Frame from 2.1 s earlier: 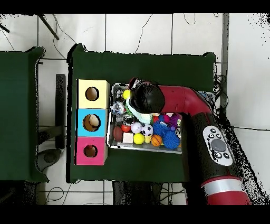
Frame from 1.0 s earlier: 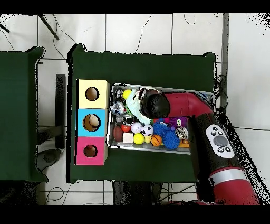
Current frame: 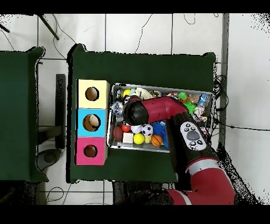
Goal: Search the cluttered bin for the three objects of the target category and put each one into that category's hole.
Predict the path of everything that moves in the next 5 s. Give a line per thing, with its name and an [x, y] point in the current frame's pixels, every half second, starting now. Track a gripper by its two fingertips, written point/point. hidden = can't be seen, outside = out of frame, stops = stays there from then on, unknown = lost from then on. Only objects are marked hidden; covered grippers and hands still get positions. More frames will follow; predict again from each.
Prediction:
pale yellow and blue cloth: [142, 105] [142, 105] [142, 105] [142, 106] [142, 106] [143, 108] [141, 115] [138, 124] [135, 137] [133, 147] [132, 151]
gripper: [131, 97]/[139, 99] [132, 98]/[139, 100] [133, 98]/[141, 100] [138, 99]/[138, 99] [138, 99]/[138, 99] [138, 102]/[138, 102] [136, 112]/[136, 112] [128, 129]/[128, 129] [127, 143]/[127, 143] [128, 154]/[128, 154] [128, 155]/[128, 155]

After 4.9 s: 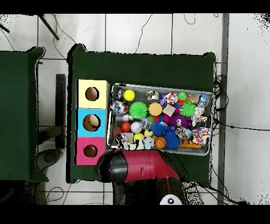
pale yellow and blue cloth: [132, 150] [130, 152] [124, 152] [124, 146] [126, 138] [125, 134] [122, 132] [122, 132] [124, 132] [126, 131] [127, 131]
gripper: [128, 155]/[128, 155] [124, 156]/[124, 156] [115, 153]/[115, 153] [119, 137]/[119, 137] [129, 124]/[129, 124] [123, 122]/[123, 122] [121, 120]/[122, 121] [116, 118]/[124, 121] [121, 116]/[128, 120] [132, 118]/[140, 122] [139, 111]/[147, 116]

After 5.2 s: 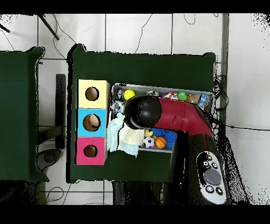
crushed silver can: [153, 96] [153, 96] [153, 96] [153, 96] [153, 96] [153, 96] [153, 96] [153, 96] [153, 96] [150, 95] [143, 95]
gripper: [141, 106]/[150, 112] [155, 103]/[163, 108] [170, 107]/[178, 112] [177, 108]/[184, 113] [178, 96]/[185, 101] [179, 91]/[186, 96] [179, 91]/[186, 96] [179, 91]/[186, 96] [177, 92]/[184, 96] [162, 100]/[169, 103] [151, 100]/[158, 103]

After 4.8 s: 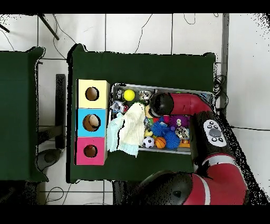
crushed silver can: [146, 95] [140, 95] stops
gripper: [156, 101]/[163, 104] [148, 103]/[155, 106] [145, 107]/[152, 111] [148, 105]/[154, 109] [156, 103]/[164, 108] [168, 102]/[176, 108] [161, 102]/[169, 107] [152, 106]/[160, 111] [159, 102]/[166, 108] [185, 89]/[192, 95] [200, 89]/[206, 95]

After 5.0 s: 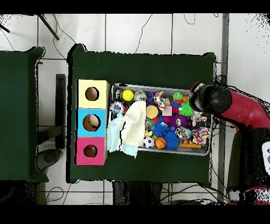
small green spiky toy: [178, 96] [178, 96] [178, 96] [178, 96] [177, 96] [176, 96] [176, 96] [175, 97] [170, 98] [167, 99] [167, 101]
gripper: [200, 89]/[206, 95] [198, 92]/[204, 98] [197, 93]/[203, 98] [185, 98]/[191, 103] [177, 100]/[184, 105] [174, 102]/[180, 106] [174, 105]/[177, 108] [174, 107]/[174, 107] [170, 110]/[170, 110] [168, 112]/[168, 112] [168, 114]/[168, 114]

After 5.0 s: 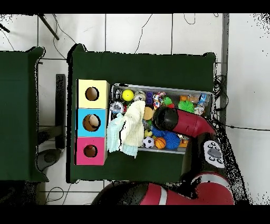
wooden cylinder: [147, 113] [146, 112] [146, 108] [146, 108] [146, 108] [146, 108] stops
wooden cube: hidden hidden [159, 110] [160, 110] [161, 109] [161, 109] [163, 108] [174, 103] [180, 101] stops
multicoloured crumpled paper: [159, 100] [159, 100] [161, 99] [162, 98] [163, 98] [163, 98] [164, 98] [167, 98] [165, 98] stops
small green spiky toy: [167, 101] [164, 104] [157, 109] [150, 109] [145, 107] [146, 107] [150, 106] [165, 102] [173, 107] [169, 102] [168, 101]
gripper: [168, 114]/[168, 114] [166, 117]/[166, 117] [159, 121]/[159, 121] [149, 121]/[149, 121] [146, 119]/[146, 119] [151, 119]/[152, 120] [151, 117]/[156, 124] [170, 112]/[175, 118] [181, 113]/[186, 119] [174, 111]/[179, 116] [172, 108]/[176, 111]

